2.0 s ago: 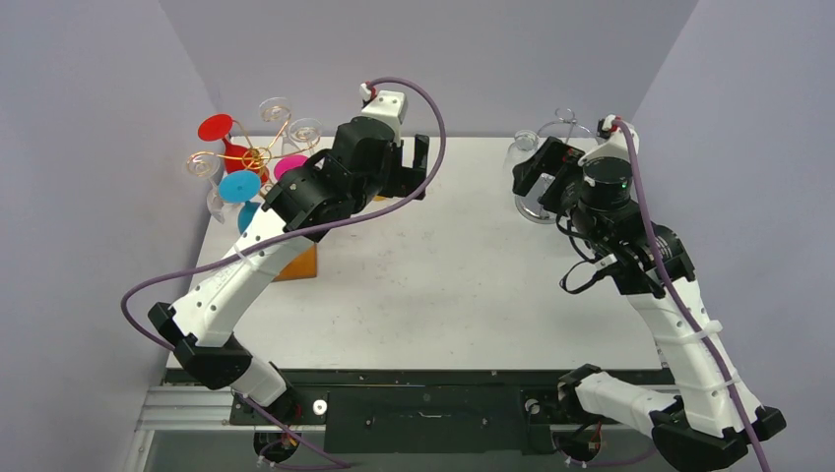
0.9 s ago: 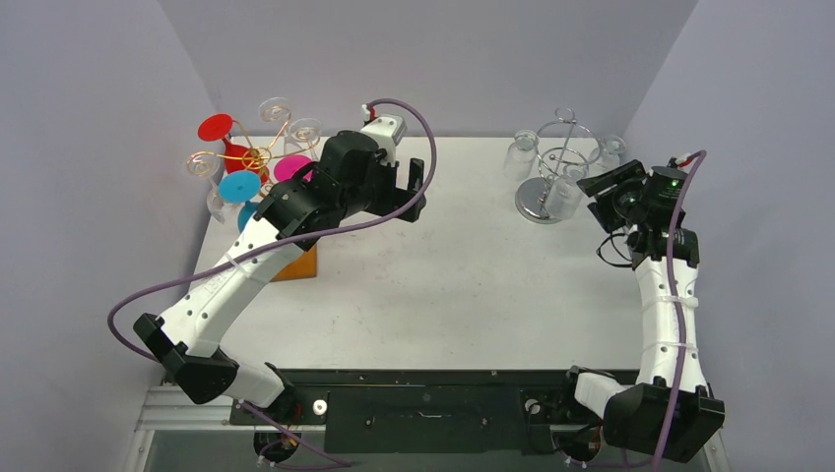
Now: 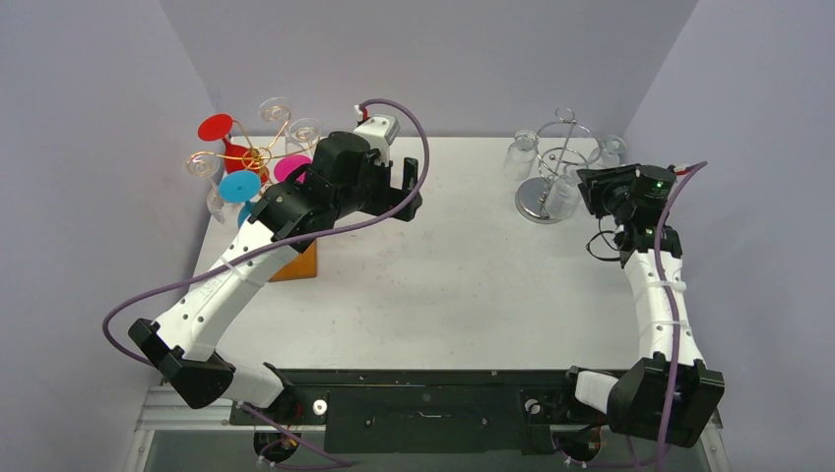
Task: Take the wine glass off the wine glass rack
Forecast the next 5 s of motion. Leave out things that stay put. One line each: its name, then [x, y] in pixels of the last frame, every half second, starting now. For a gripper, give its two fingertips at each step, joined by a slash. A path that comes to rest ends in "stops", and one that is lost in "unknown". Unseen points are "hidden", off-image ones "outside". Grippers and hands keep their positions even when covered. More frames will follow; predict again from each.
clear wine glass: [564, 193] [564, 193] [564, 193] [564, 193] [564, 193] [564, 193] [564, 193] [562, 194] [560, 199] [539, 195] [496, 134]
robot's left gripper: [378, 188]/[420, 200] [378, 187]/[420, 198] [378, 188]/[420, 198] [377, 188]/[419, 199] [379, 189]/[421, 199] [381, 190]/[422, 200] [382, 193]/[423, 203] [386, 195]/[426, 203] [393, 198]/[432, 205] [412, 199]/[448, 201] [419, 158]/[445, 152]
robot's right gripper: [580, 172]/[581, 183] [576, 173]/[577, 181] [576, 174]/[576, 178] [578, 176]/[577, 180] [577, 176]/[576, 180] [578, 176]/[578, 180] [579, 176]/[578, 180] [578, 178]/[577, 182] [576, 184]/[575, 188] [555, 182]/[554, 186] [517, 117]/[515, 121]

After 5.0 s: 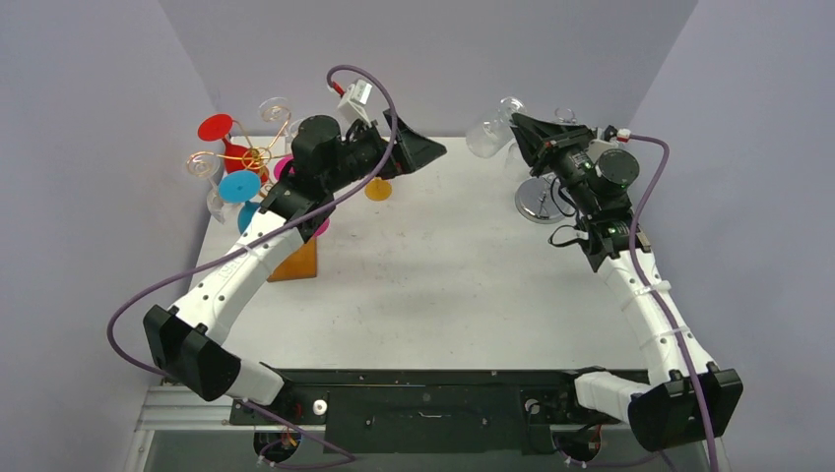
clear wine glass: [493, 130] [469, 103] [455, 97] [448, 93] [445, 100] [442, 114] [440, 165] [431, 185] [423, 192] [418, 199] [417, 200]
robot's left gripper: [420, 154]/[445, 148] [428, 131]/[442, 120] [432, 108]/[434, 99] [435, 92]/[430, 89] [443, 93]/[442, 93] [449, 113]/[452, 112] [453, 170]/[457, 171] [436, 188]/[440, 189] [423, 195]/[427, 196] stops
robot's right gripper: [515, 115]/[513, 119] [496, 89]/[493, 93] [479, 87]/[475, 91] [476, 78]/[472, 82] [499, 78]/[483, 94] [585, 83]/[586, 116] [584, 118]/[605, 150] [575, 136]/[601, 165] [572, 152]/[600, 180] [571, 158]/[600, 186] [571, 160]/[600, 188]

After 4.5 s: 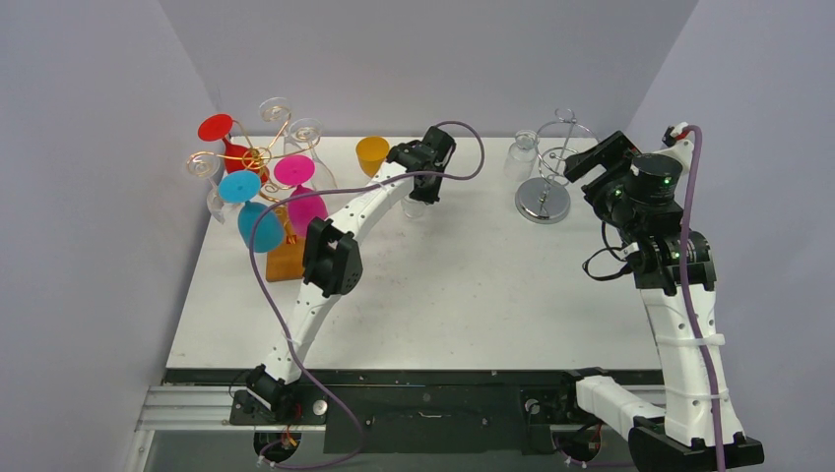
robot's left gripper: [423, 202]/[426, 203] [418, 198]/[428, 201] [415, 193]/[432, 198] [421, 180]/[441, 186] [417, 160]/[449, 168] [406, 185]/[441, 194] [394, 214]/[428, 224] stops
robot's right gripper: [571, 158]/[600, 186] [571, 160]/[600, 188] [571, 163]/[600, 191] [572, 168]/[602, 195] [618, 176]/[642, 210] [629, 171]/[641, 205] [633, 160]/[637, 187] [640, 140]/[643, 159] [618, 141]/[622, 157] [621, 141]/[623, 148] [617, 142]/[619, 148]

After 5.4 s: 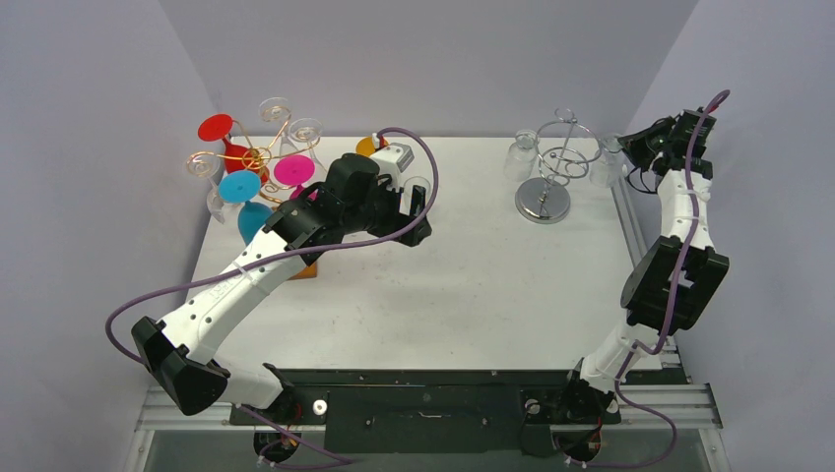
clear wine glass: [605, 159] [605, 159] [605, 159] [605, 159] [605, 159] [610, 161] [618, 160] [625, 172] [608, 211] [552, 260] [486, 236]
robot's right gripper: [619, 141]/[621, 146] [618, 139]/[620, 143] [620, 140]/[621, 144] [622, 140]/[622, 143] [625, 141]/[625, 145] [630, 142]/[630, 145] [634, 143]/[634, 146] [648, 147]/[647, 150] [635, 186]/[635, 189] [559, 242]/[560, 245] [500, 215]/[500, 218]

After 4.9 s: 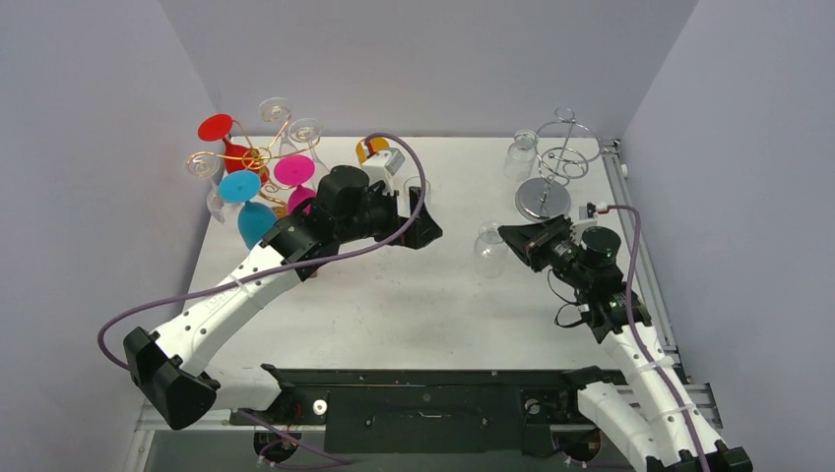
clear wine glass: [491, 249] [461, 156] [450, 147] [443, 142] [441, 140] [444, 141] [443, 154] [438, 172] [429, 202] [412, 224] [397, 216]
robot's left gripper: [406, 223]/[441, 230] [408, 178]/[431, 176] [424, 169]/[434, 162] [427, 154]/[430, 151] [428, 147]/[428, 146] [433, 146]/[433, 146] [437, 158]/[437, 159] [432, 169]/[434, 169] [436, 215]/[438, 216] [421, 229]/[424, 229] [403, 216]/[405, 216]
robot's right gripper: [501, 227]/[502, 230] [488, 135]/[486, 138] [482, 118]/[478, 121] [480, 126]/[477, 128] [482, 124]/[478, 126] [485, 124]/[480, 126] [480, 142]/[473, 153] [514, 150]/[517, 169] [559, 149]/[582, 171] [551, 161]/[577, 181] [543, 163]/[570, 182]

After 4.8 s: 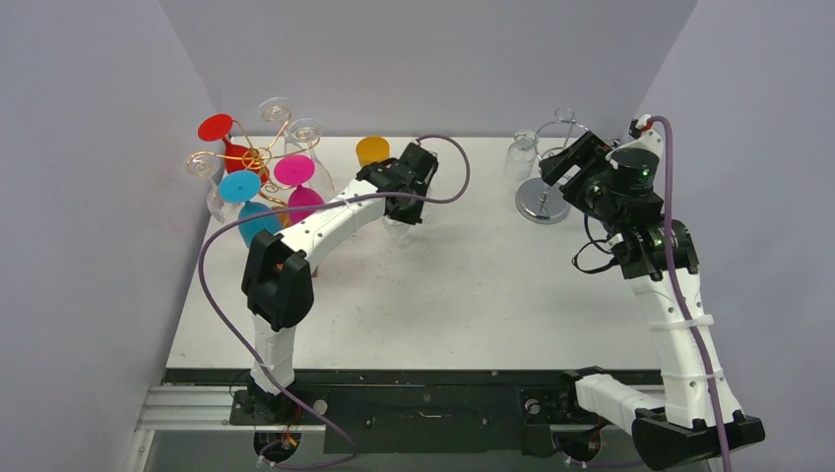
robot's left gripper: [408, 221]/[410, 221] [400, 211]/[402, 212] [399, 214]/[402, 215] [396, 208]/[405, 210] [390, 197]/[405, 200] [409, 171]/[432, 173] [467, 136]/[489, 130] [503, 140]/[519, 133] [512, 135]/[525, 128] stops
robot's right gripper: [544, 162]/[571, 182] [541, 163]/[568, 182] [541, 163]/[567, 182] [540, 162]/[566, 181] [533, 159]/[558, 178] [523, 154]/[548, 172] [558, 149]/[583, 170] [564, 158]/[589, 180] [568, 159]/[592, 181] stops

